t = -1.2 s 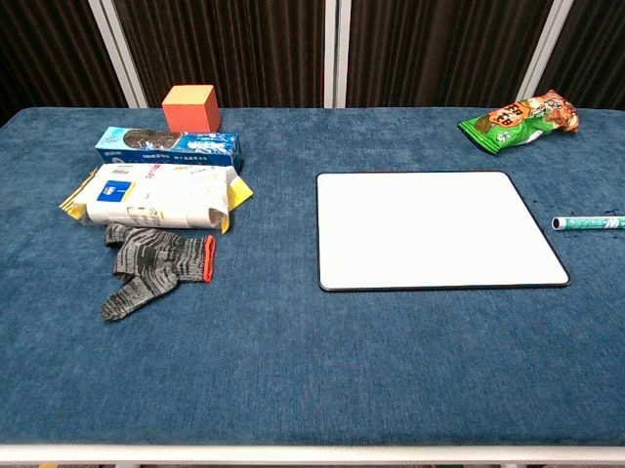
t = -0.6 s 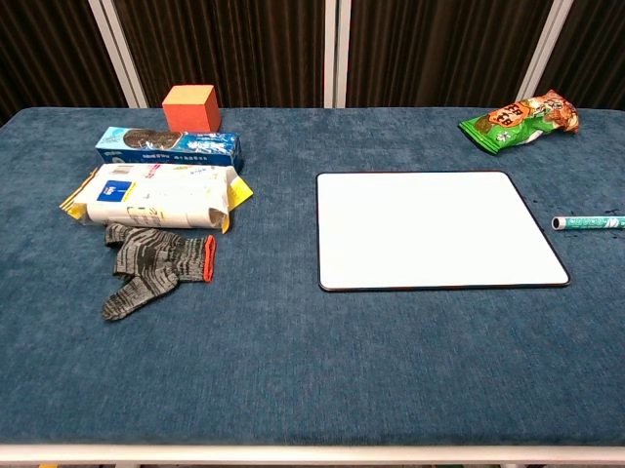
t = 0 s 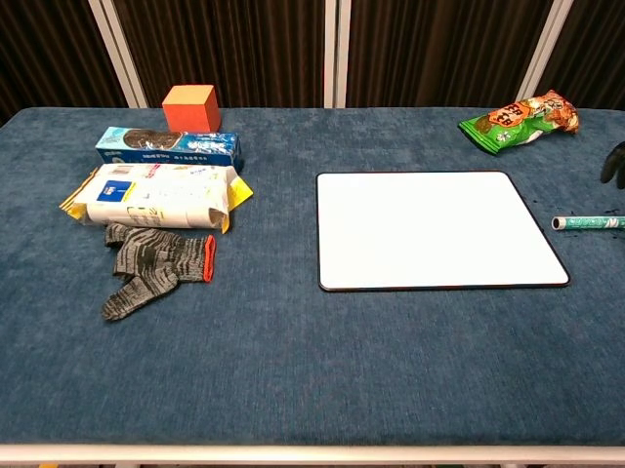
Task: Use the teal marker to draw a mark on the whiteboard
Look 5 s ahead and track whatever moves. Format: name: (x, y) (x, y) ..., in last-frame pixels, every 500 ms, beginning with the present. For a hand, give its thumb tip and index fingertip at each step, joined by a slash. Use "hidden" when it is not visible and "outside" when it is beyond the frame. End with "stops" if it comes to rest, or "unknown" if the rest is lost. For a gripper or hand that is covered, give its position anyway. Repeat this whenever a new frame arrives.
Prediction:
teal and white marker: (599, 222) (599, 222) (582, 214) (512, 180) (433, 163) (395, 184) (377, 195) (379, 175) (393, 190) (478, 160) (596, 166)
right five-fingered robot hand: (623, 220)/(603, 181) (585, 231)/(571, 214) (564, 220)/(554, 205) (502, 176)/(495, 165) (429, 149)/(427, 137) (390, 171)/(388, 159) (372, 183)/(369, 171) (373, 163)/(372, 151) (385, 179)/(382, 168) (474, 147)/(469, 136) (580, 173)/(567, 159)

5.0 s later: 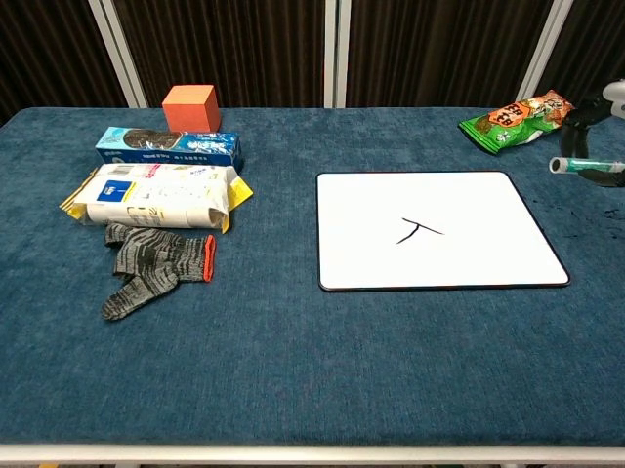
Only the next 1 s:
teal and white marker: (596, 166) (620, 206) (588, 215)
right five-fingered robot hand: (580, 173)/(567, 159) (619, 214)/(603, 202) (580, 224)/(565, 214)

